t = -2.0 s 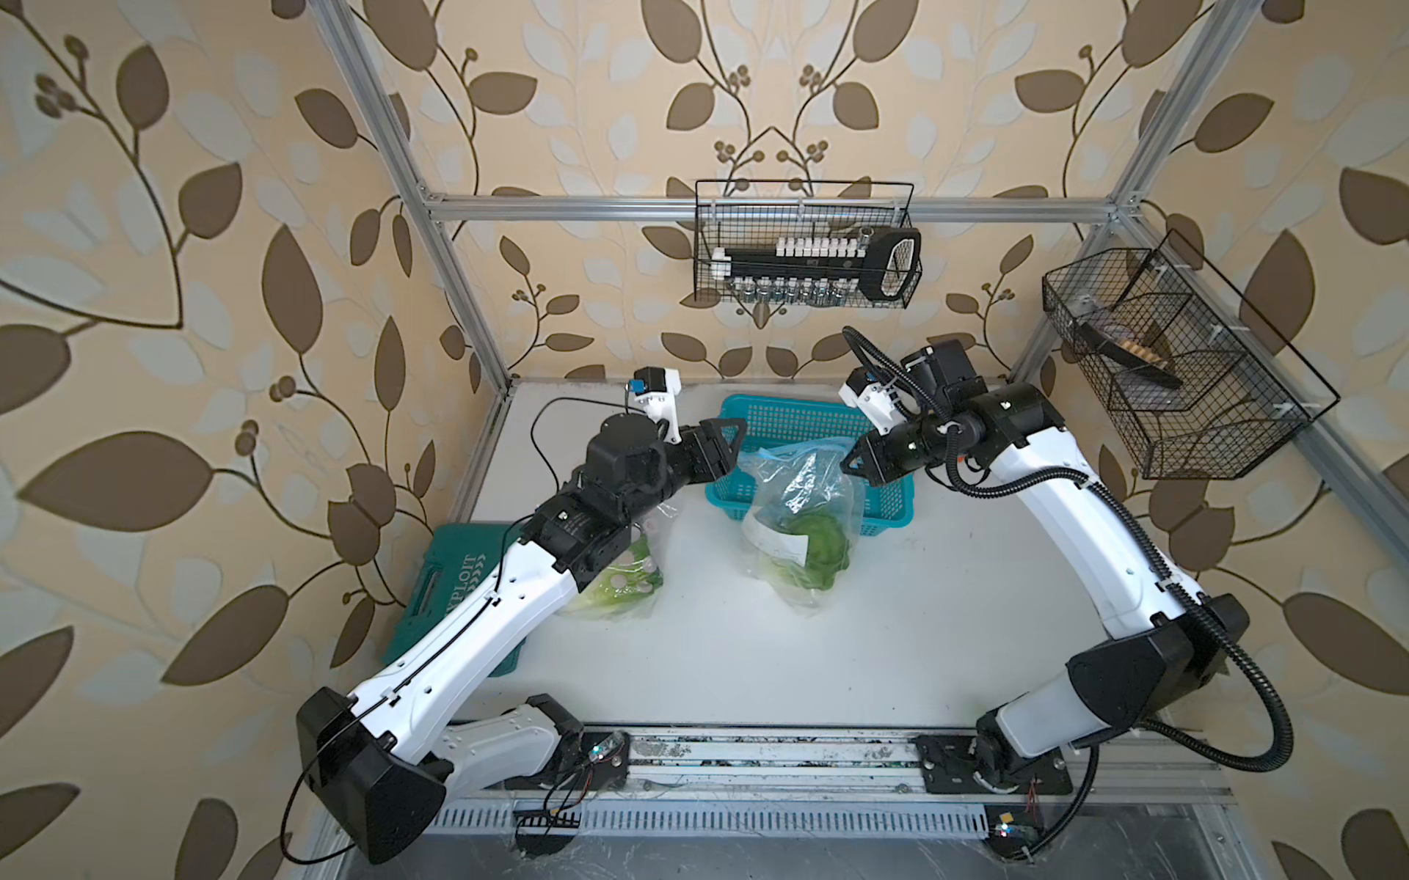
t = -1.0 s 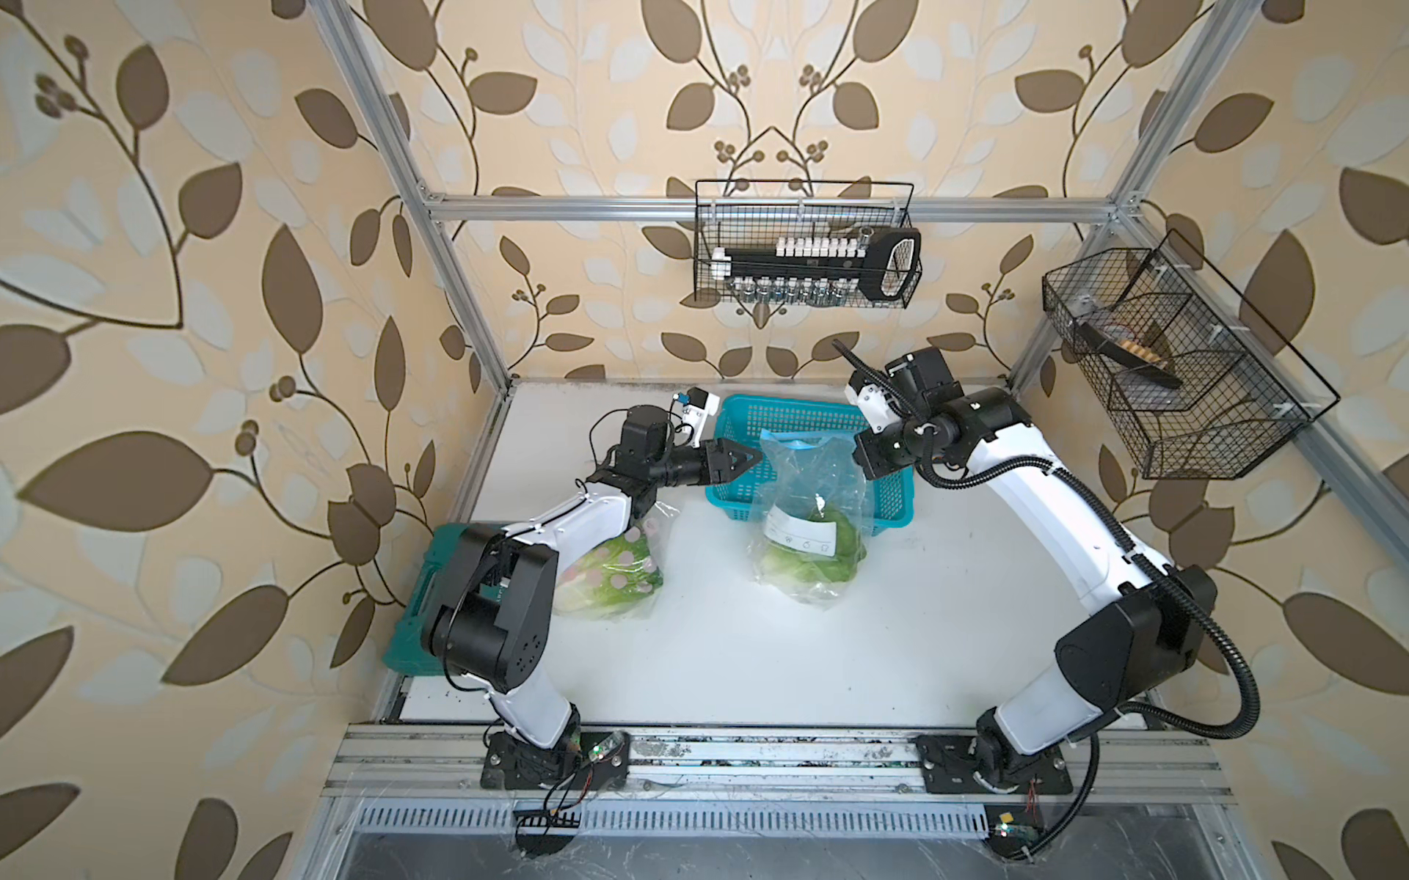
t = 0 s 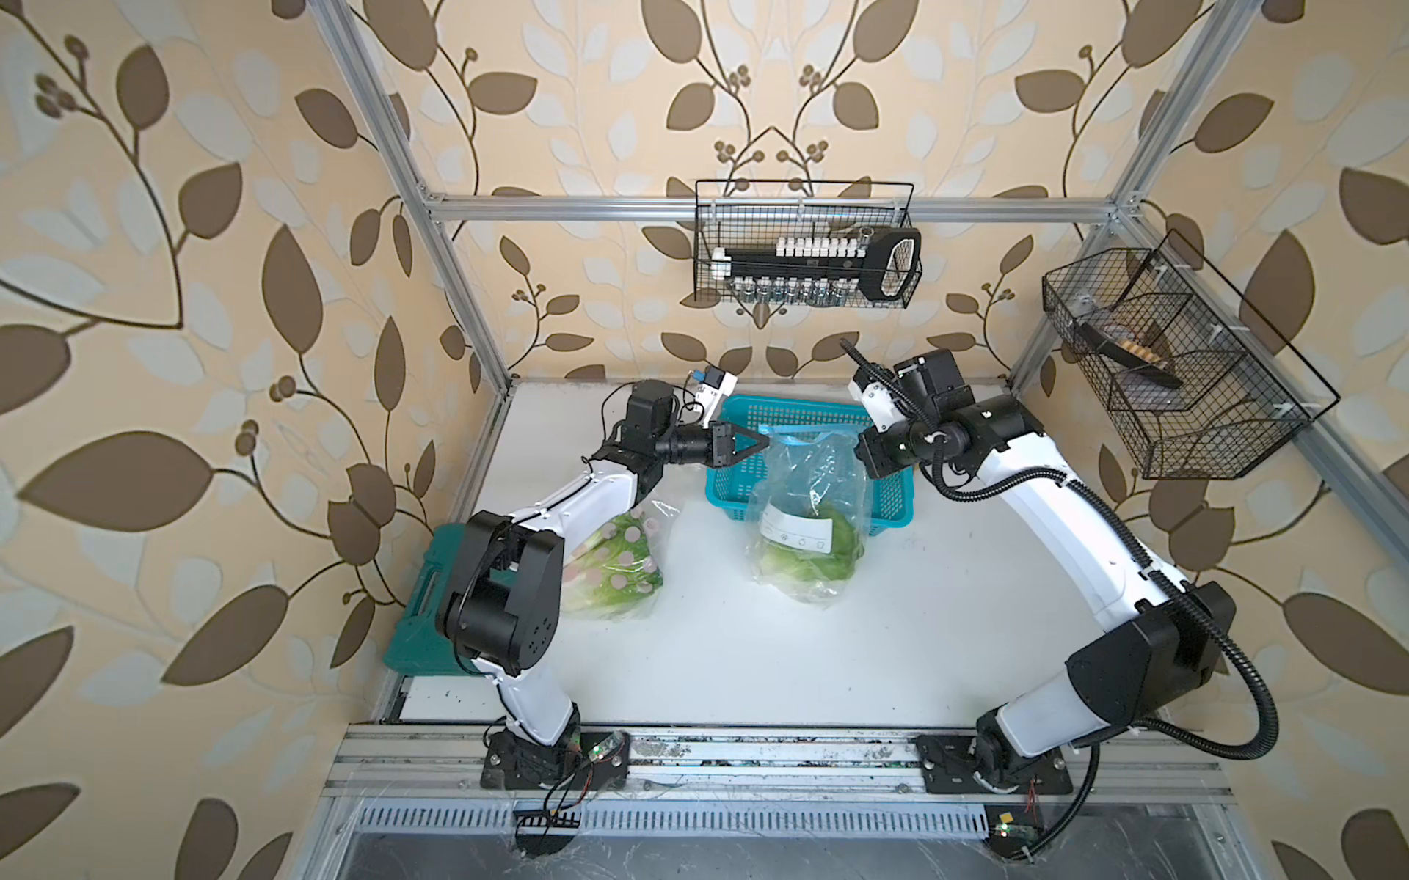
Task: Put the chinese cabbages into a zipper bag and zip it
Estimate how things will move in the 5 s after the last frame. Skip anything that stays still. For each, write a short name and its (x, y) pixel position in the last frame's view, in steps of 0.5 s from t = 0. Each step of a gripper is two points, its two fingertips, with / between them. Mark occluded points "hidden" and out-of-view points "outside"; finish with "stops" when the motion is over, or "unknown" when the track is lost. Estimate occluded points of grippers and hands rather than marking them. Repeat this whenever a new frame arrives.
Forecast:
clear zipper bag with chinese cabbage: (808, 513) (793, 494) (768, 519) (764, 515) stops
robot's left gripper: (768, 440)/(768, 441) (722, 433)/(723, 434) (689, 465)/(690, 466) (683, 462)/(684, 462) (680, 463)/(681, 463) (676, 461)/(677, 461) (674, 461)/(675, 461) (674, 461)/(675, 461) (672, 460)/(674, 460) (633, 431)/(652, 426) (780, 398)/(808, 420)
robot's right gripper: (858, 453)/(861, 451) (874, 451)/(877, 449) (853, 490)/(855, 488) (869, 455)/(890, 441) (852, 457)/(868, 450) (830, 449)/(839, 442) (823, 446)/(825, 442) (822, 449)/(824, 445) (823, 439)/(825, 436) (832, 435)/(832, 435) (823, 447)/(823, 446)

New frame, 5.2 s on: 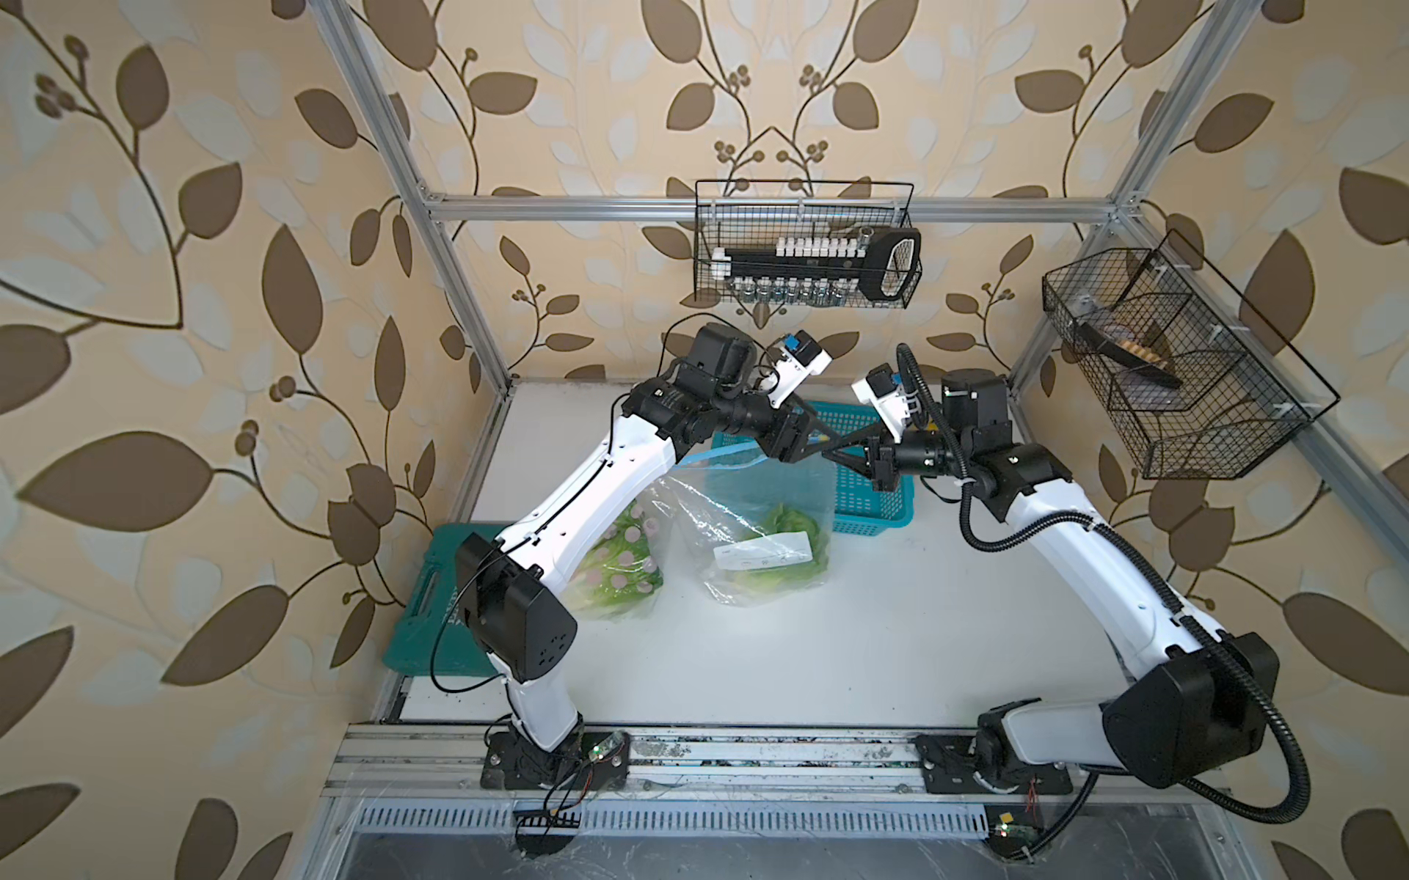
robot's left gripper: (814, 415)/(835, 438) (824, 439)/(828, 445) (798, 440)/(800, 443) (793, 435)/(795, 437) (810, 439)/(812, 441) (811, 437)/(812, 439) (795, 442)/(797, 444) (805, 442)/(806, 445) (807, 437)/(809, 439) (798, 443)/(800, 446) (790, 451)/(791, 454)

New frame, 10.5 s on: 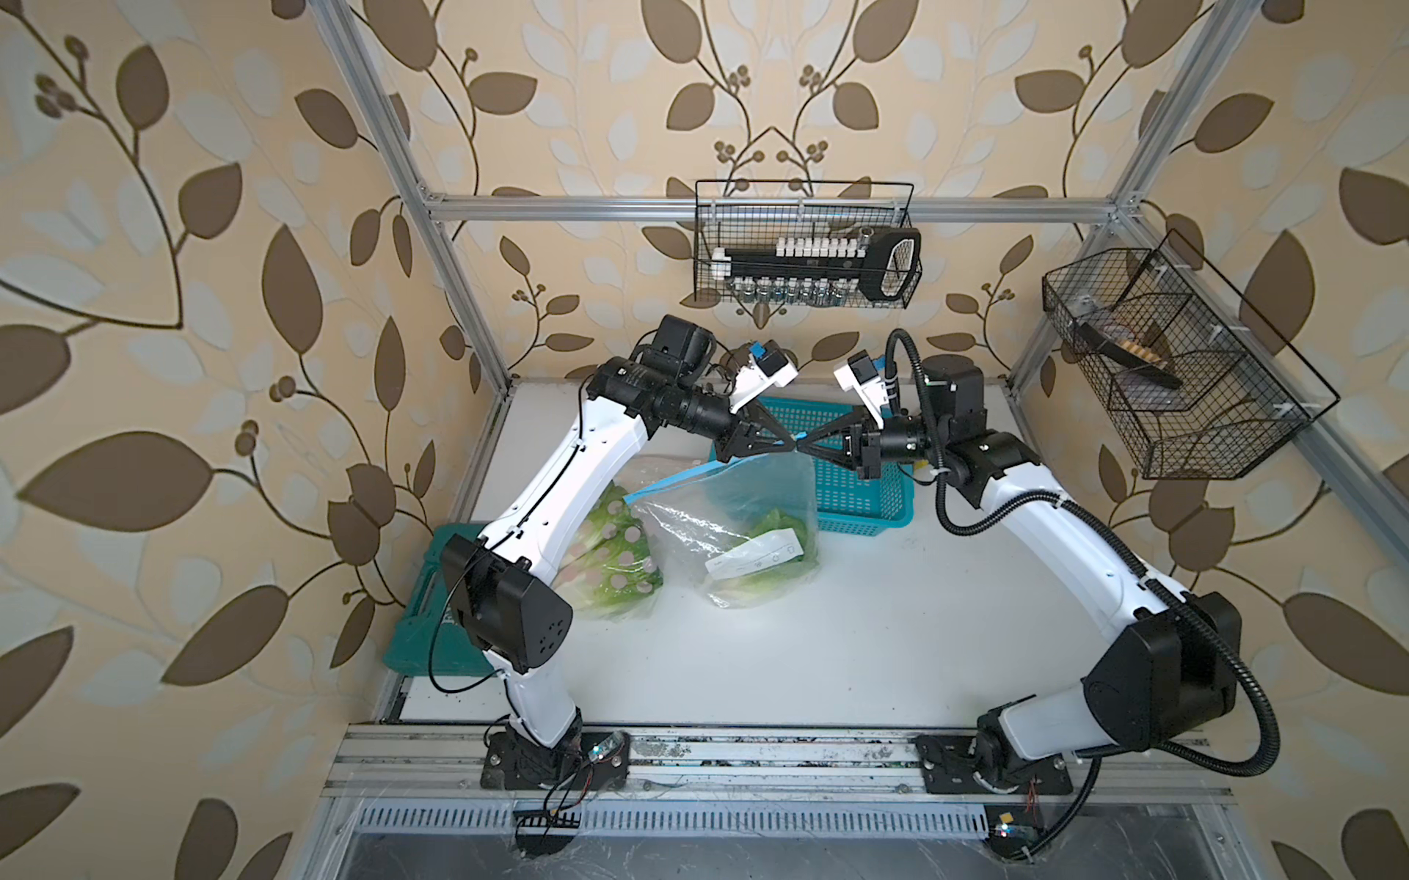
robot's left gripper: (793, 444)/(794, 446) (745, 479)/(747, 481) (786, 477)/(787, 479) (789, 474)/(790, 476) (789, 472)/(790, 474) (790, 472)/(791, 474) (757, 468)/(758, 469) (764, 471)/(765, 472) (769, 471)/(770, 471) (767, 457)/(777, 471) (792, 462)/(794, 465)
robot's right gripper: (798, 444)/(798, 443) (830, 451)/(830, 450) (796, 462)/(798, 454) (793, 470)/(793, 465) (797, 475)/(797, 469) (796, 471)/(796, 471) (810, 464)/(811, 463) (810, 462)/(817, 456) (802, 448)/(804, 445) (796, 452)/(796, 451) (794, 457)/(795, 456)

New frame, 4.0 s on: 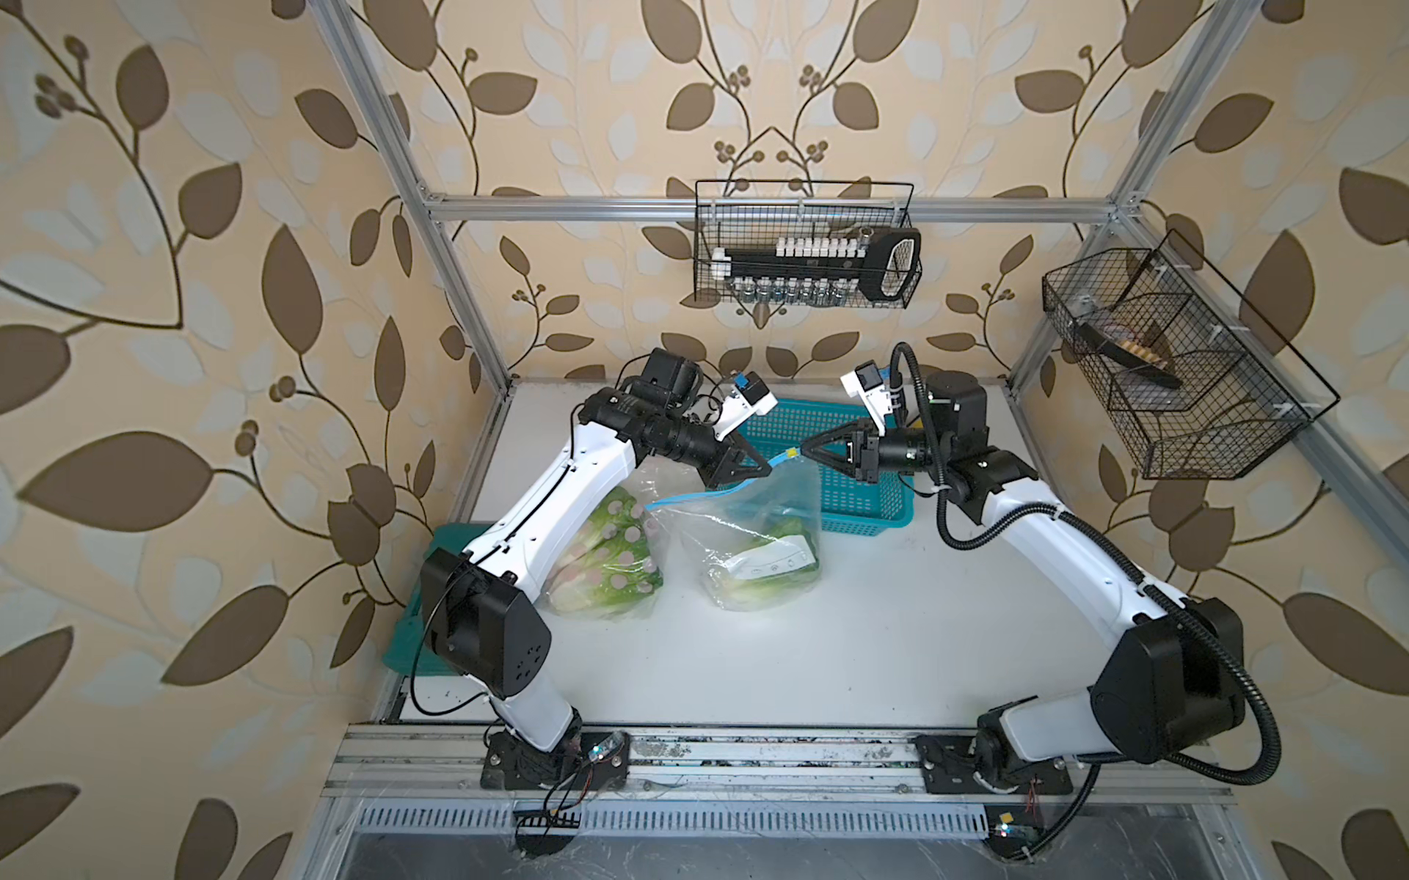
clear zipper bag with chinese cabbage: (744, 530) (744, 533) (747, 531) (751, 525) (756, 519) (750, 521) (748, 524) (755, 522) (772, 519) (778, 512) (742, 503)
robot's left gripper: (769, 471)/(770, 471) (767, 457)/(777, 471) (792, 462)/(794, 465) (788, 463)/(789, 465) (757, 470)/(759, 472) (700, 486)/(703, 487) (729, 476)/(731, 478) (730, 475)/(732, 477) (706, 473)/(709, 474) (698, 469)/(701, 471) (661, 443)/(667, 444)
robot's right gripper: (802, 448)/(804, 445) (796, 452)/(796, 451) (794, 457)/(795, 456) (794, 456)/(795, 455) (813, 443)/(813, 442) (898, 408)/(899, 408) (806, 440)/(815, 432) (794, 449)/(795, 448) (826, 438)/(827, 438) (836, 431)/(839, 430) (831, 493)/(853, 494)

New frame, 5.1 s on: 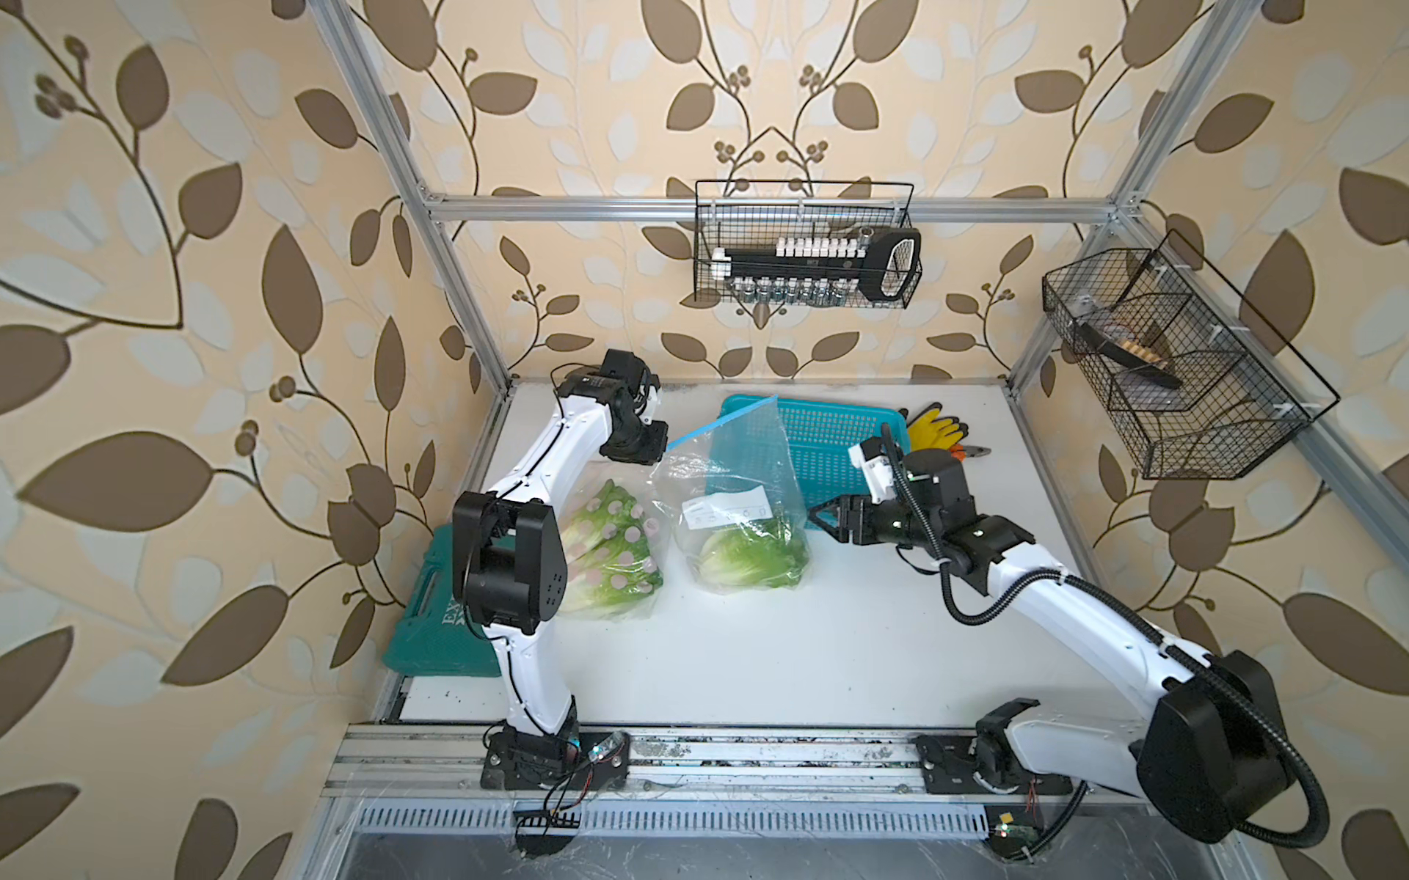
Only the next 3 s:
clear zipper bag with chinese cabbage: (733, 502) (712, 516) stops
robot's left gripper: (652, 457)/(660, 457) (619, 456)/(652, 458) (590, 493)/(635, 492) (548, 517)/(594, 505) (549, 509)/(600, 498) stops
robot's right gripper: (811, 512)/(835, 512) (710, 579)/(734, 574) (860, 494)/(901, 486) (941, 490)/(995, 498) (923, 509)/(975, 513) stops

